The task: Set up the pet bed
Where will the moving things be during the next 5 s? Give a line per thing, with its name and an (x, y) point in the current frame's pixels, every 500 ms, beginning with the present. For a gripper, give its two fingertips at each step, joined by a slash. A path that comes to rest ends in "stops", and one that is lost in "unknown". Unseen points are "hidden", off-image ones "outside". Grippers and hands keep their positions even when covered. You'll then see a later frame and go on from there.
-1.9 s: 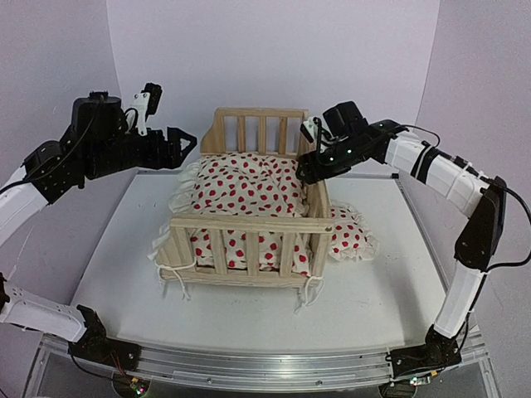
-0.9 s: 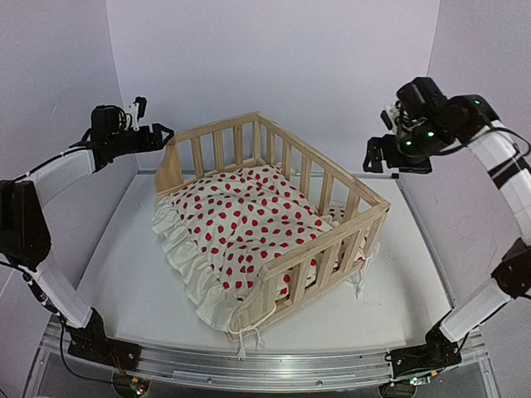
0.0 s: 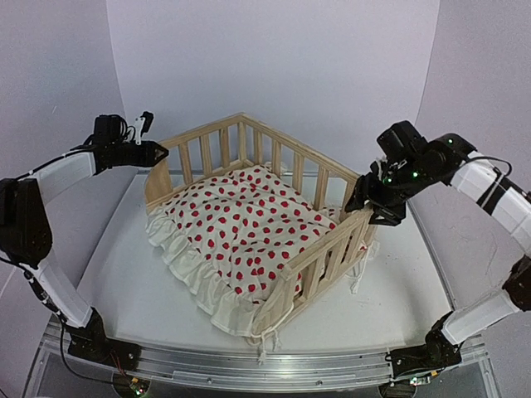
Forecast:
wooden pet bed frame: (258, 227) (262, 220) (247, 222) (230, 209) (257, 207) (283, 215) (290, 217) (291, 218) (297, 223) stops
large ruffled strawberry-print cushion with ties: (246, 240) (264, 239) (250, 243) (236, 232) (265, 229) (292, 235) (300, 236) (302, 237) (309, 243) stops
small strawberry-print pillow: (344, 231) (347, 209) (345, 204) (345, 204) (345, 204) hidden hidden hidden hidden hidden hidden
robot's left gripper: (162, 152)/(169, 153) (155, 182)/(162, 181) (128, 202)/(139, 198) (115, 203)/(125, 197) (152, 199)/(159, 192) (162, 215)/(168, 211) (158, 226)/(165, 222) (179, 251)/(184, 247) (194, 262)/(198, 260) (183, 261)/(190, 259) (180, 258)/(188, 256)
robot's right gripper: (346, 209)/(368, 221) (352, 168)/(374, 175) (329, 158)/(349, 168) (307, 139)/(320, 148) (331, 138)/(354, 143) (371, 123)/(401, 122) (259, 218)/(274, 194) (218, 279)/(216, 265) (230, 302)/(226, 292) (237, 301)/(234, 292) (232, 300)/(232, 293)

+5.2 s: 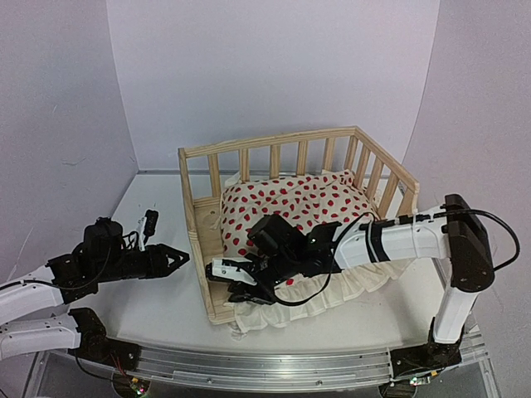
large ruffled strawberry-print cushion with ties: (309, 243) (309, 243) (309, 243) (309, 243) (305, 241) (304, 238) (306, 236) (306, 235) (306, 234) (305, 230) (305, 227)
robot's left gripper: (180, 259)/(188, 257) (179, 257)/(187, 255) (173, 255)/(184, 253) (171, 251)/(183, 251) (187, 239)/(193, 244) (200, 255)/(204, 263) (195, 252)/(202, 268) (202, 262)/(202, 263) (199, 257)/(199, 257) (191, 245)/(191, 245) (189, 230)/(189, 230)
robot's right gripper: (231, 300)/(231, 292) (240, 295)/(239, 284) (229, 313)/(227, 305) (227, 299)/(227, 299) (222, 260)/(222, 260) (208, 256)/(209, 256) (201, 257)/(201, 257) (203, 260)/(204, 260) (233, 264)/(244, 251) (230, 312)/(243, 296) (231, 298)/(244, 289)

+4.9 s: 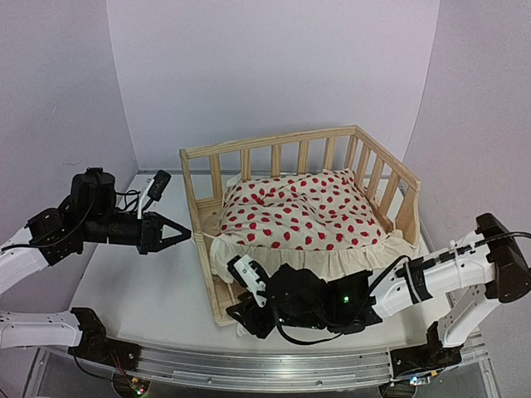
wooden pet bed frame: (299, 224) (299, 224) (299, 224) (299, 224) (299, 224) (299, 224) (297, 219) (293, 211) (274, 195) stops
large ruffled strawberry-print cushion with ties: (305, 226) (305, 229) (305, 229) (307, 231) (309, 235) (308, 233) (308, 229) (308, 222) (291, 199) stops
robot's left gripper: (189, 234)/(189, 234) (192, 234)/(192, 234) (187, 236)/(188, 237) (183, 232)/(185, 233) (183, 277)/(194, 278) (191, 282)/(202, 286) (199, 290)/(201, 291) (182, 263)/(183, 263) (187, 264)/(187, 264) (222, 298)/(224, 300) (219, 292)/(227, 303)
robot's right gripper: (228, 310)/(241, 298) (228, 298)/(241, 289) (227, 303)/(243, 290) (224, 302)/(236, 292) (237, 301)/(252, 290) (219, 300)/(244, 276) (195, 279)/(218, 259) (214, 261)/(219, 259) (250, 249)/(255, 245) (267, 261)/(276, 250) (330, 291)/(353, 269)

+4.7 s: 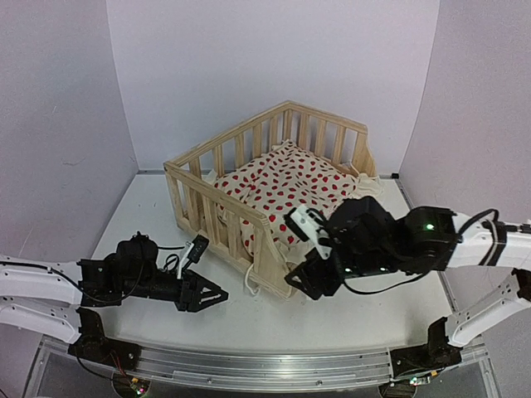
robot's left gripper: (220, 290)/(227, 295) (228, 296)/(238, 310) (247, 290)/(258, 303) (253, 281)/(260, 288) (256, 282)/(265, 291) (257, 285)/(266, 296) (256, 286)/(265, 296) (249, 287)/(257, 296) (244, 287)/(253, 297) (241, 293)/(242, 293) (248, 297)/(248, 298)
robot's right gripper: (288, 279)/(308, 258) (322, 308)/(342, 288) (298, 302)/(313, 286) (307, 296)/(307, 296) (330, 309)/(331, 308) (354, 329)/(354, 329) (360, 342)/(360, 341) (364, 343)/(364, 342) (364, 340)/(364, 339) (347, 348)/(347, 347) (232, 305)/(232, 305)

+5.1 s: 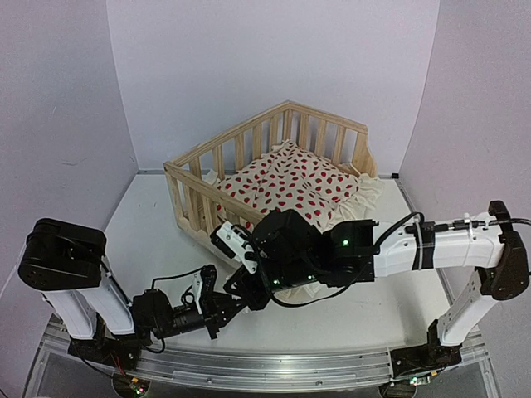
robot's right gripper: (227, 288)/(227, 288) (227, 273)/(230, 272) (232, 291)/(251, 282) (249, 295)/(269, 284) (218, 284)/(237, 276) (250, 286)/(267, 277) (266, 329)/(273, 319) (263, 313)/(273, 301) (266, 327)/(271, 304) (267, 309)/(269, 297) (265, 285)/(265, 285)

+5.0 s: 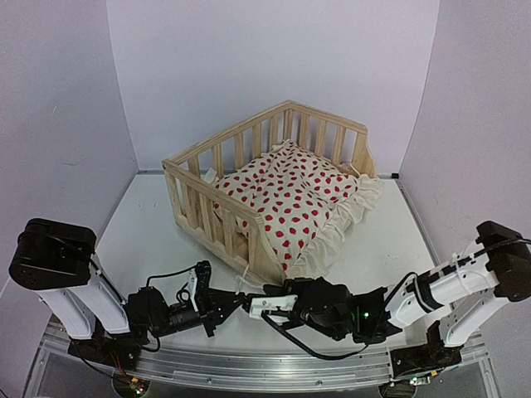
robot's left gripper: (245, 296)/(245, 297) (255, 299)/(256, 300) (255, 296)/(256, 297) (254, 295)/(254, 295) (254, 294)/(254, 294) (254, 294)/(254, 294) (253, 293)/(254, 294) (253, 300)/(253, 300) (251, 307)/(254, 312) (235, 291)/(244, 304) (220, 271)/(228, 278)
robot's right gripper: (266, 287)/(266, 287) (257, 279)/(257, 279) (266, 291)/(276, 275) (256, 338)/(268, 311) (236, 310)/(251, 293) (240, 302)/(250, 292) (246, 297)/(246, 297) (266, 285)/(266, 285) (255, 278)/(255, 278) (260, 279)/(260, 279) (261, 279)/(261, 279)

